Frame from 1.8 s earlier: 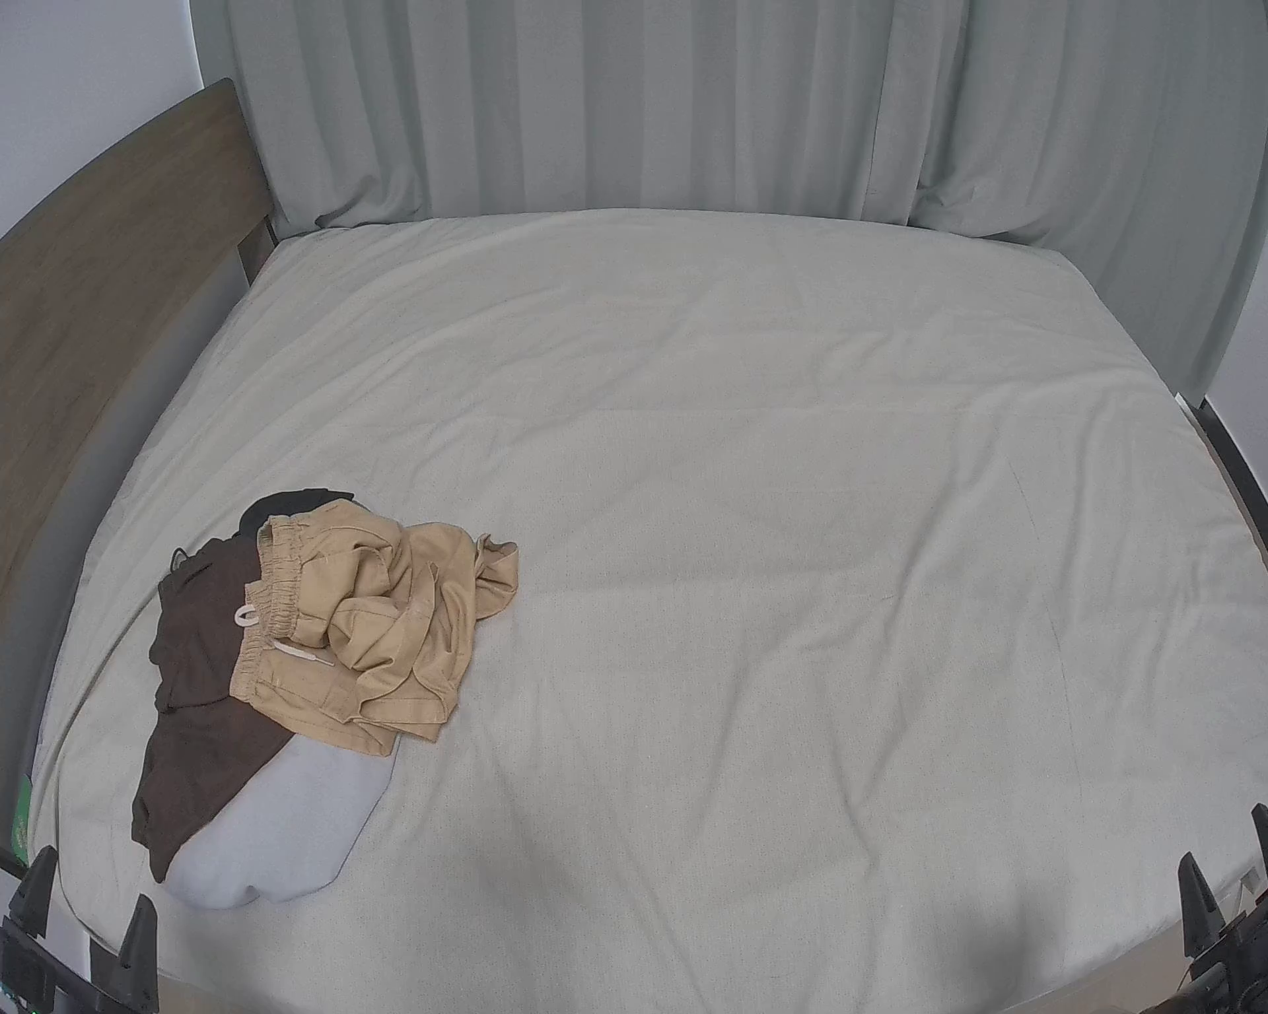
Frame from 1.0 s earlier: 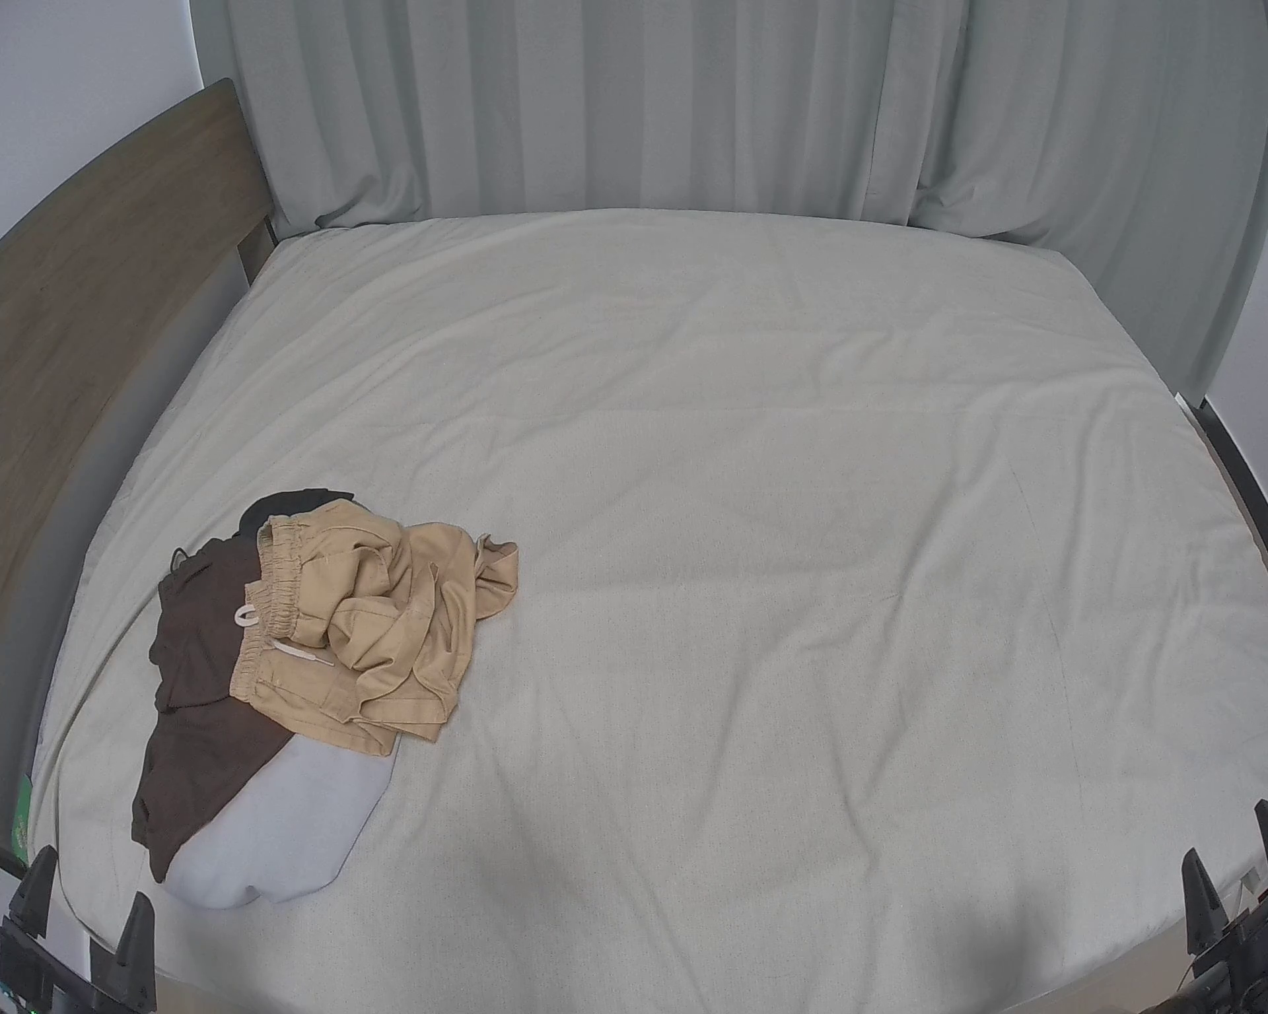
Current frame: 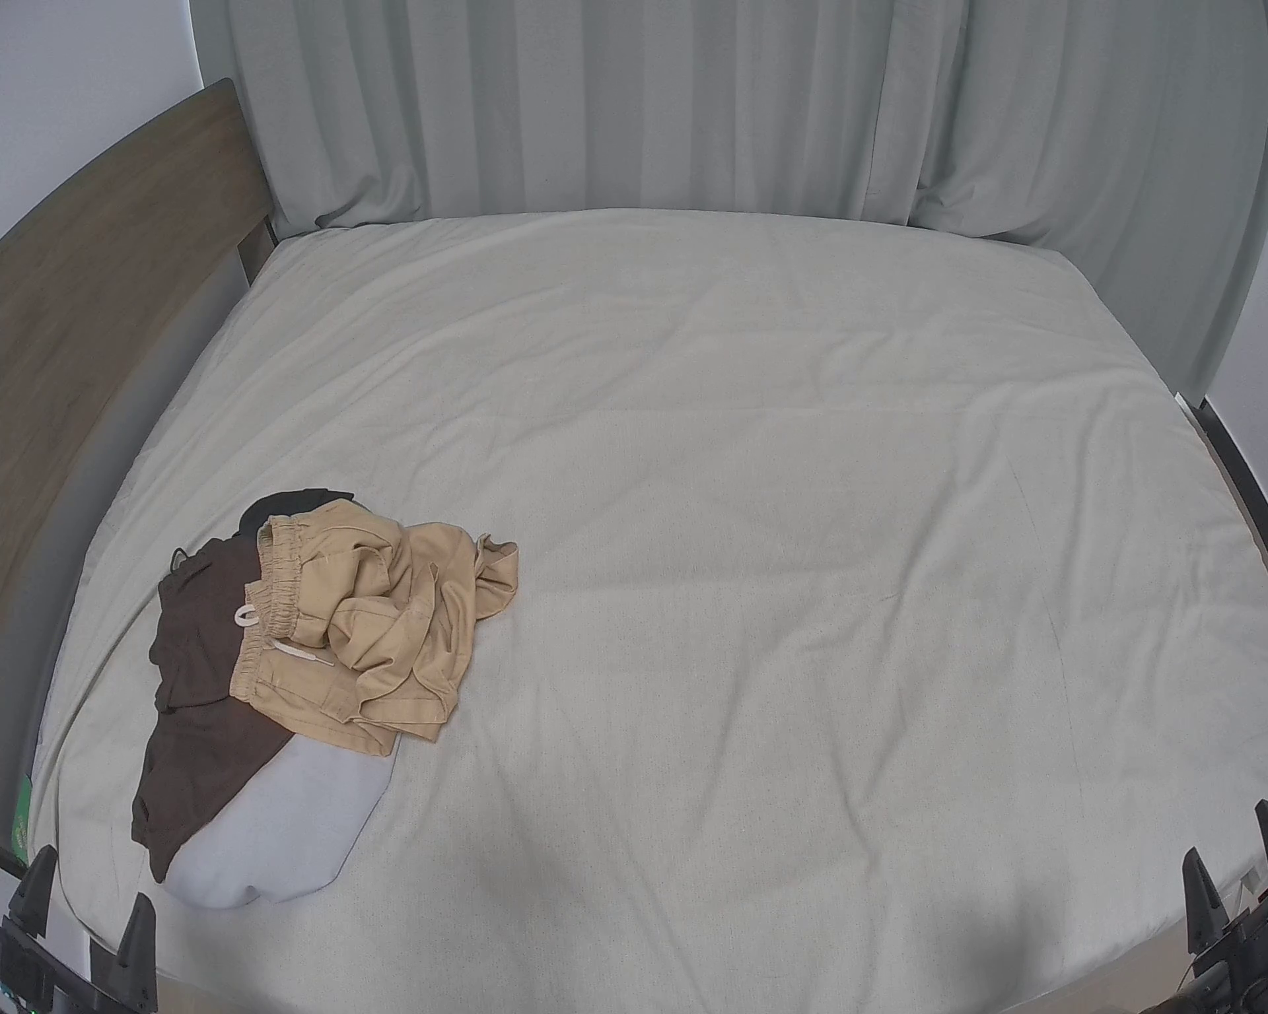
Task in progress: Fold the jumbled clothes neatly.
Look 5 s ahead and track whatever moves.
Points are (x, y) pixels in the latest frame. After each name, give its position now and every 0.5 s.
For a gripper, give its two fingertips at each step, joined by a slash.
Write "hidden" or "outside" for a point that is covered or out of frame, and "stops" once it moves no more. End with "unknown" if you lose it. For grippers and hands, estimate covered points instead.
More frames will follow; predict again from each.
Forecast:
robot's left gripper: (56, 849)/(144, 897) (49, 841)/(136, 890) outside/(58, 798) (34, 760)/(106, 805) (72, 738)/(137, 767) (122, 710)/(184, 724) (151, 674)/(207, 676) (177, 623)/(232, 614) (193, 605)/(238, 589) (210, 591)/(254, 568) (232, 578)/(279, 551)

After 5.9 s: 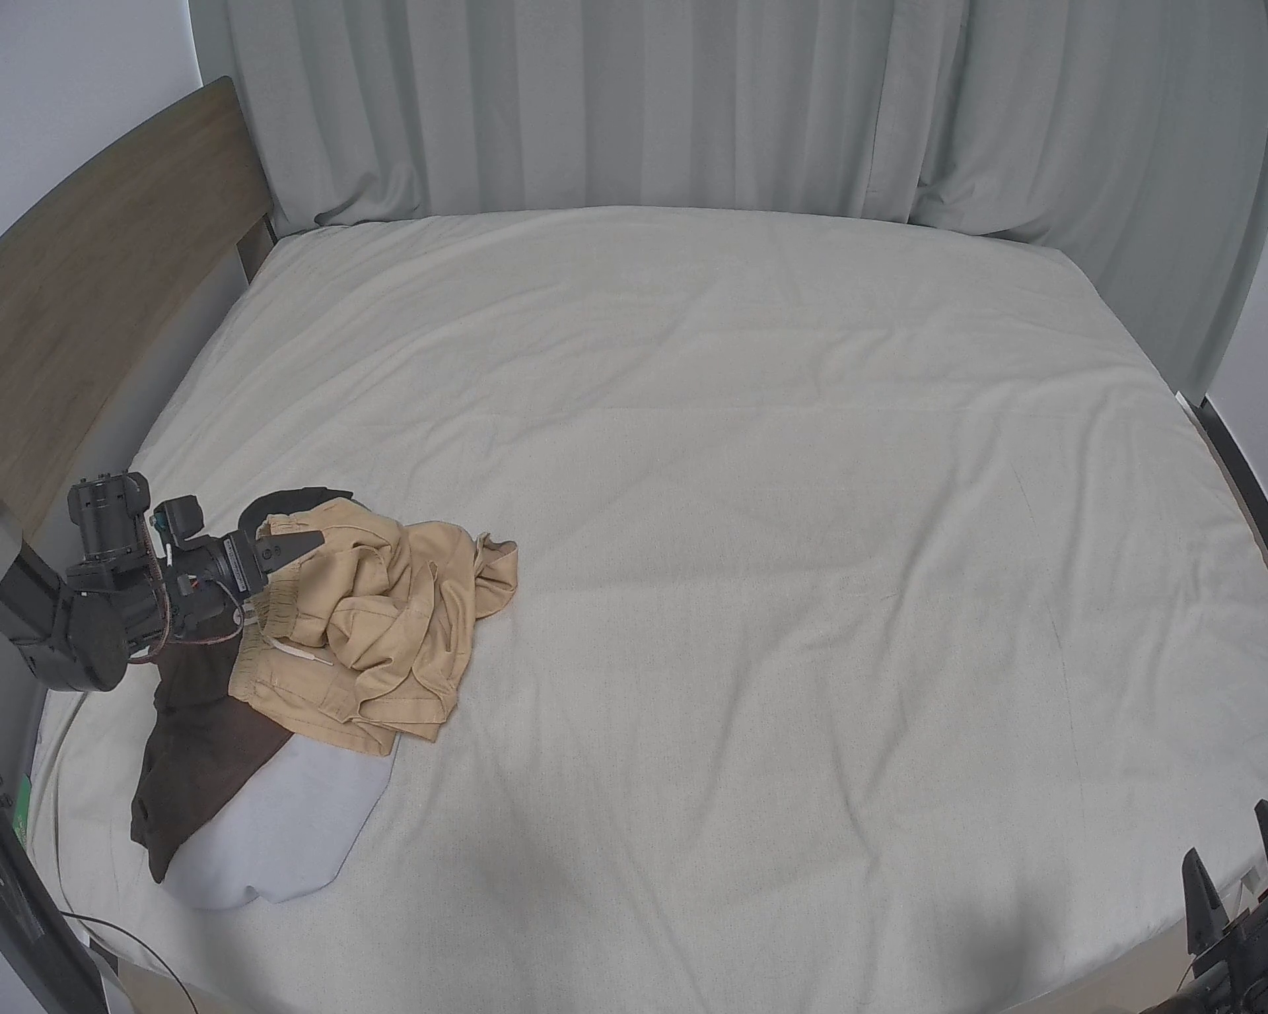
tan drawstring shorts: (371, 622) (371, 622) (371, 622) (371, 622) (371, 622) (371, 622) (374, 622) (384, 624) (397, 638) (421, 649) (452, 656)
robot's left gripper: (271, 566)/(322, 542) (297, 567)/(349, 545) (317, 564)/(333, 558) (323, 571)/(326, 570) (307, 566)/(358, 544) (333, 554)/(337, 552) (335, 563)/(338, 562) (333, 573)/(336, 572) (366, 588)/(369, 587) (394, 605)/(397, 604) (433, 584)/(437, 582)

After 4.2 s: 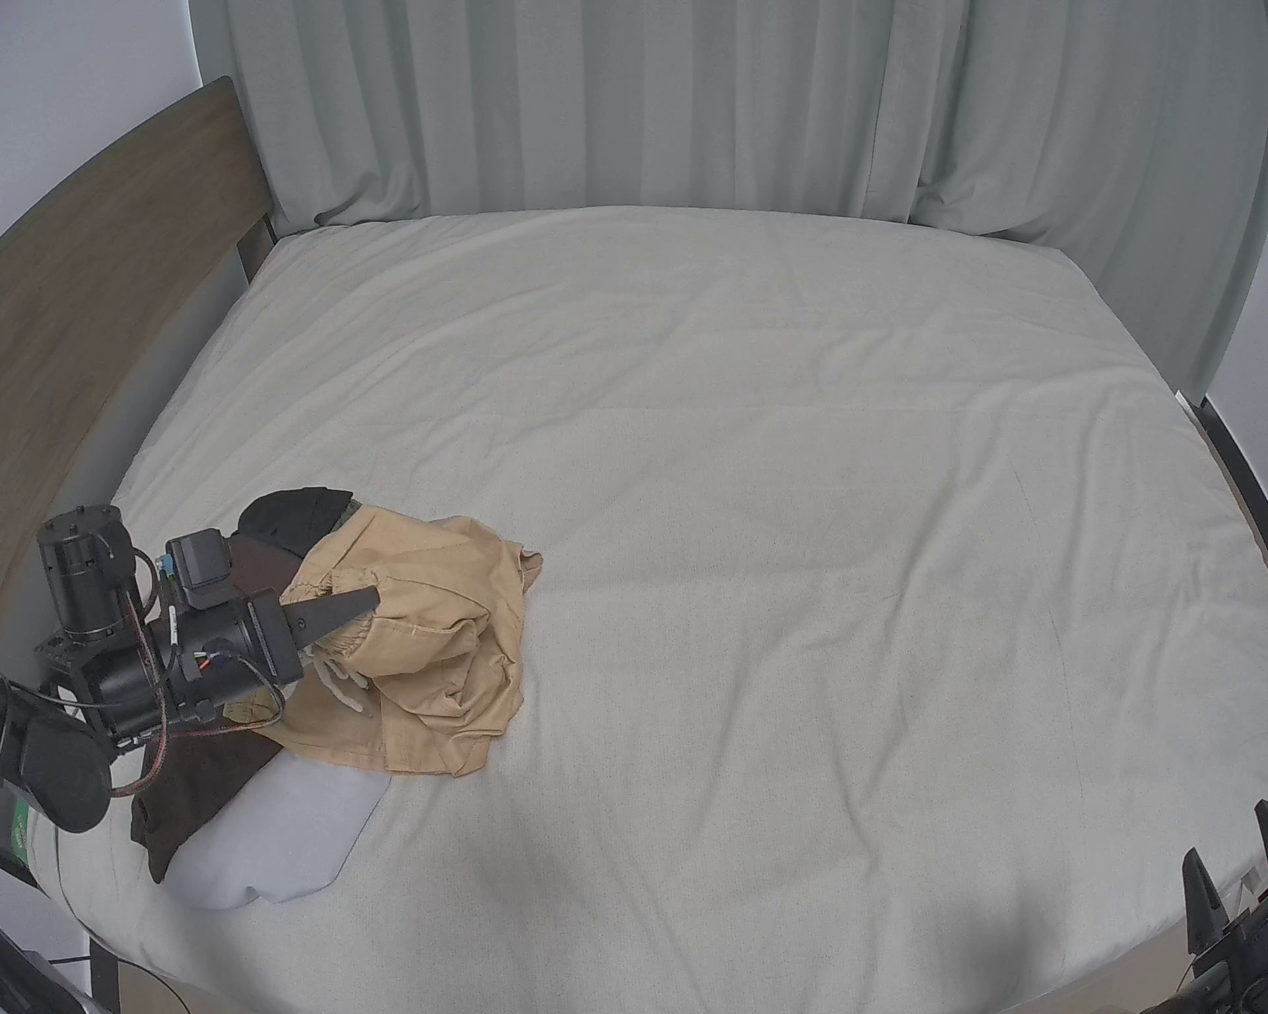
tan drawstring shorts: (402, 646) (433, 652) (471, 650) (518, 635) (542, 604) (580, 644) (669, 721) (847, 753) (881, 795) (761, 820) (731, 802)
robot's left gripper: (374, 600)/(377, 599) (412, 600)/(415, 598) (443, 573)/(447, 571) (467, 470)/(471, 464) (425, 304)/(425, 293) (473, 432)/(476, 424) (792, 636)/(799, 632) (1121, 485)/(1130, 476) (841, 582)/(848, 579) (620, 597)/(625, 595) (504, 602)/(508, 600)

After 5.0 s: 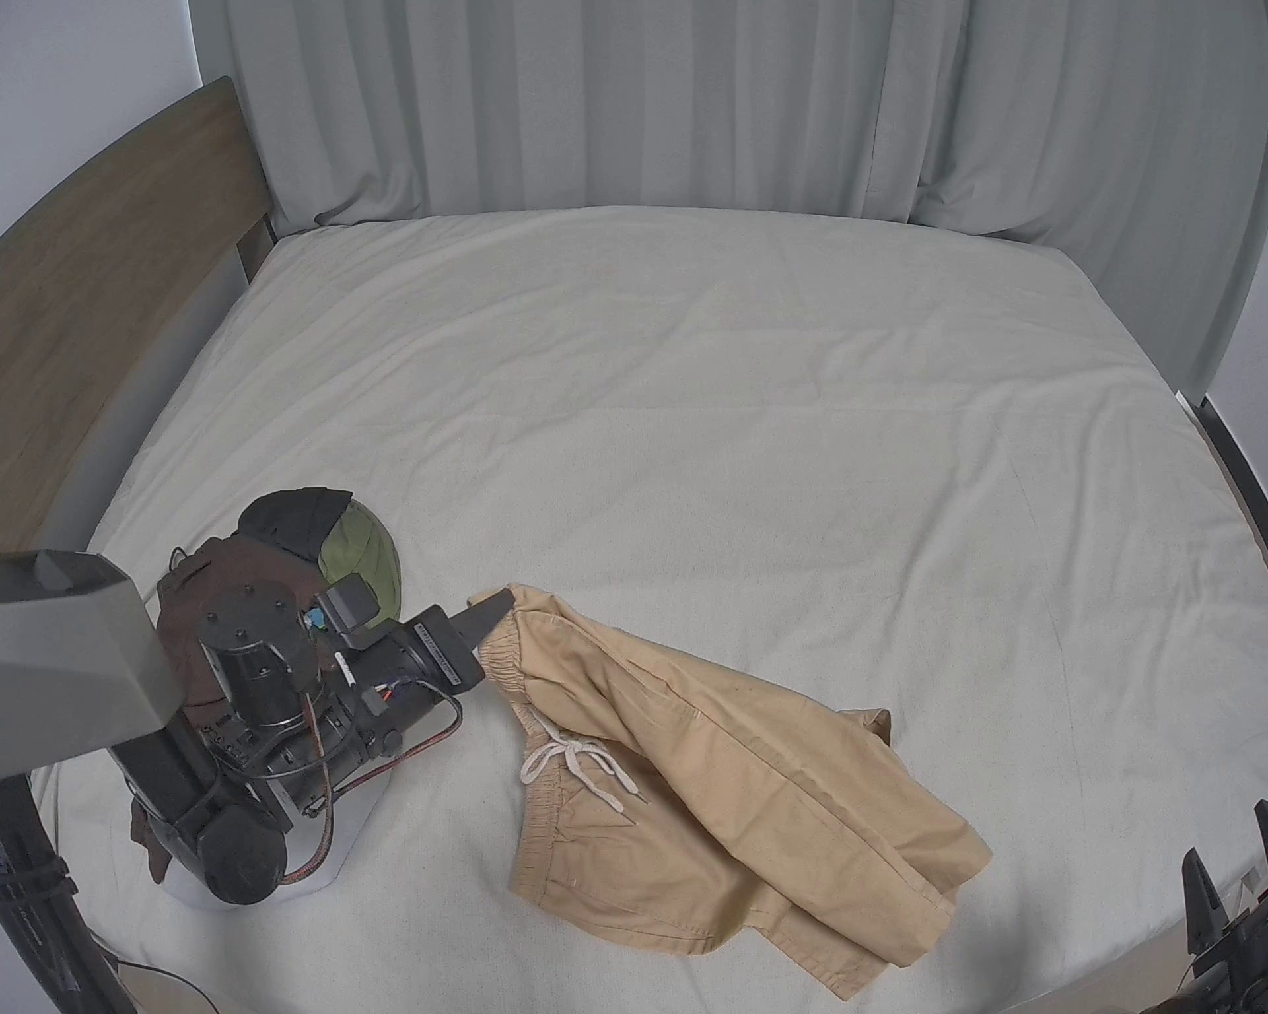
tan drawstring shorts: (731, 802) (721, 804) (719, 804) (719, 804) (719, 804) (719, 804) (719, 804) (719, 804) (719, 804) (705, 798) (699, 796)
robot's left gripper: (504, 602)/(508, 600) (487, 635)/(490, 633) (482, 637)/(486, 635) (480, 643)/(483, 641) (480, 646)/(483, 644) (482, 645)/(486, 643) (483, 644)/(486, 642) (484, 642)/(487, 640) (482, 640)/(486, 639) (439, 625)/(443, 623) (443, 632)/(446, 630)
robot's right gripper: (1193, 850)/(1259, 803) (1192, 850)/(1259, 803) (1192, 851)/(1259, 802) (1187, 856)/(1257, 802) (1259, 791)/outside (1202, 788)/(1259, 704) (1132, 811)/(1184, 726) (1084, 801)/(1131, 717) (1029, 776)/(1074, 725) (973, 792)/(1022, 762) (930, 812)/(985, 801)

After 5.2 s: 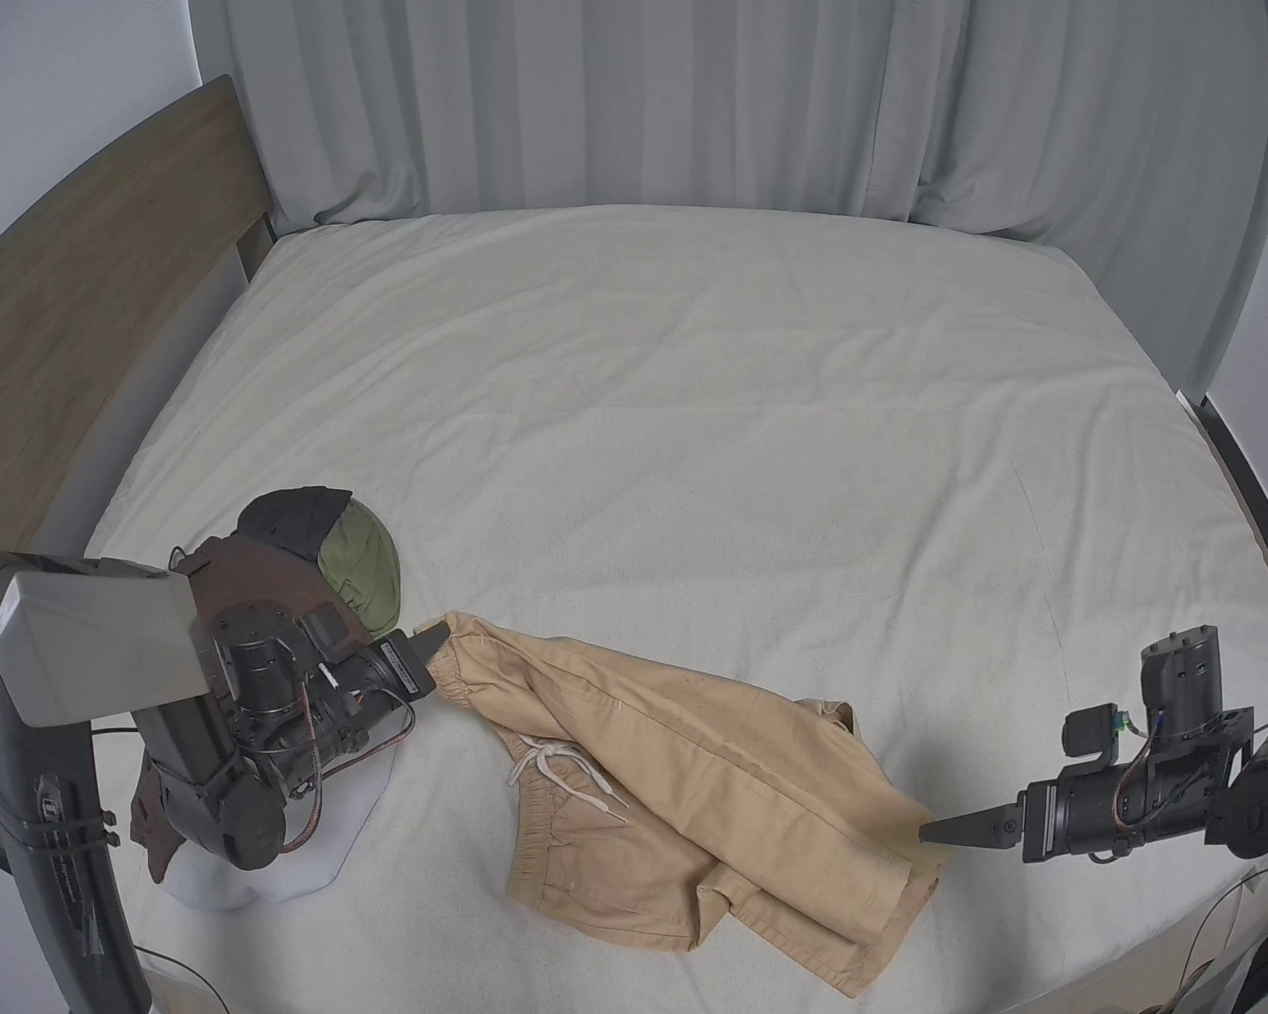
robot's right gripper: (922, 828)/(978, 819) (908, 846)/(966, 844) (892, 854)/(951, 858) (879, 834)/(926, 847) (916, 799)/(919, 800) (941, 731)/(942, 733) (927, 727)/(949, 748) (881, 784)/(926, 812) (875, 804)/(922, 820) (892, 846)/(944, 842) (876, 822)/(925, 820)

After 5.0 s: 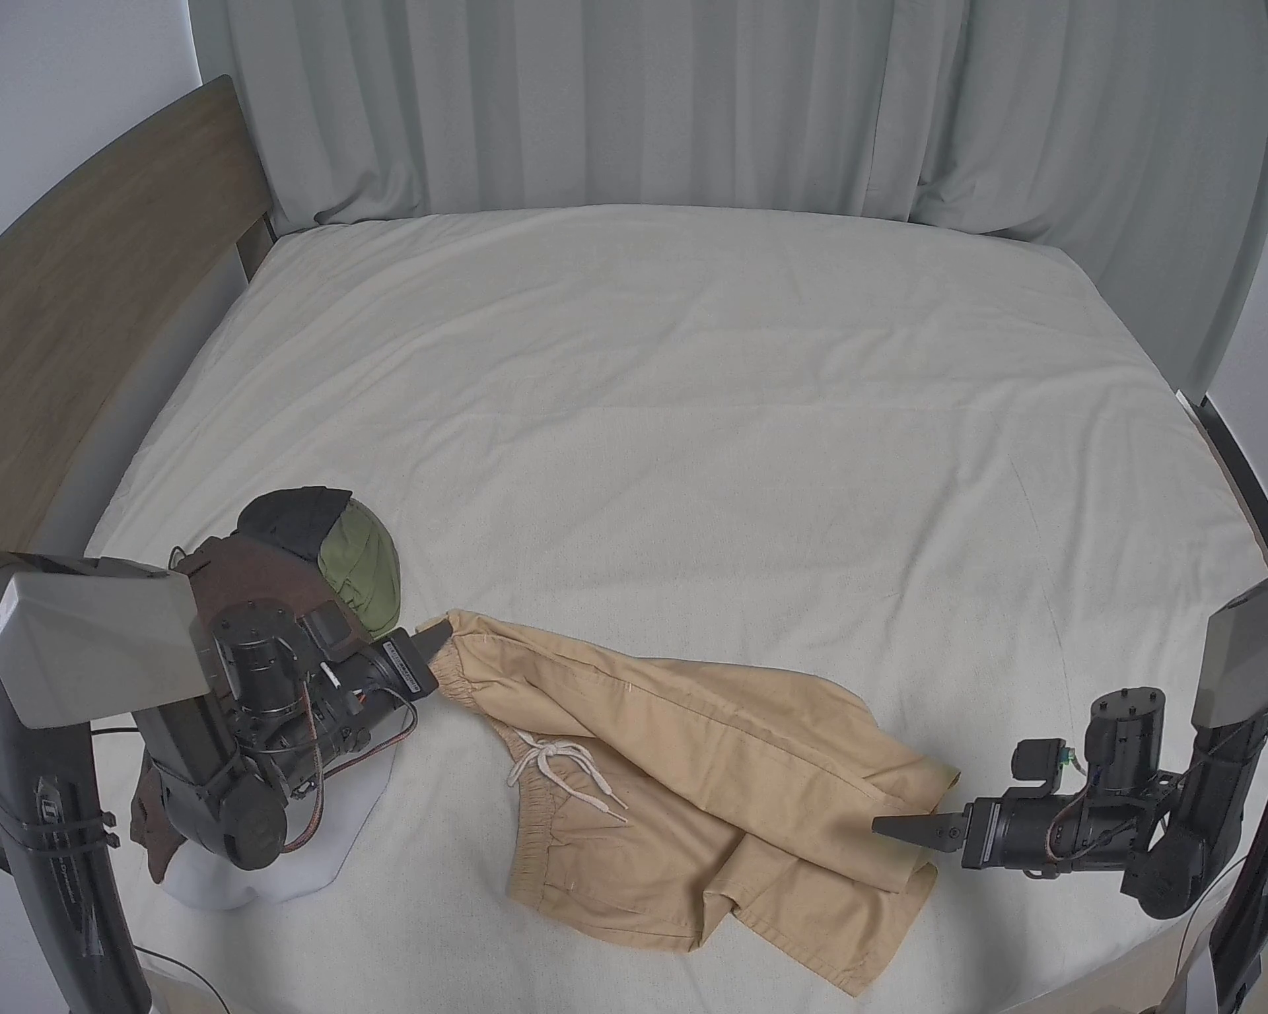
tan drawstring shorts: (703, 794) (703, 794) (703, 794) (703, 792) (701, 790) (701, 790) (701, 790) (701, 790) (698, 784) (694, 770) (688, 739)
robot's left gripper: (446, 631)/(450, 629) (446, 631)/(449, 630) (447, 633)/(450, 631) (446, 632)/(450, 630) (445, 628)/(448, 627) (445, 628)/(449, 626) (445, 628)/(449, 626) (444, 627)/(448, 625) (443, 626)/(447, 625) (433, 600)/(436, 598) (416, 550)/(419, 548)
robot's right gripper: (876, 822)/(925, 820) (865, 820)/(914, 817) (878, 811)/(903, 810) (898, 790)/(900, 790) (912, 756)/(914, 756) (856, 749)/(905, 755) (840, 746)/(890, 767) (845, 754)/(894, 778) (854, 743)/(880, 759) (886, 678)/(888, 679) (924, 624)/(925, 625)

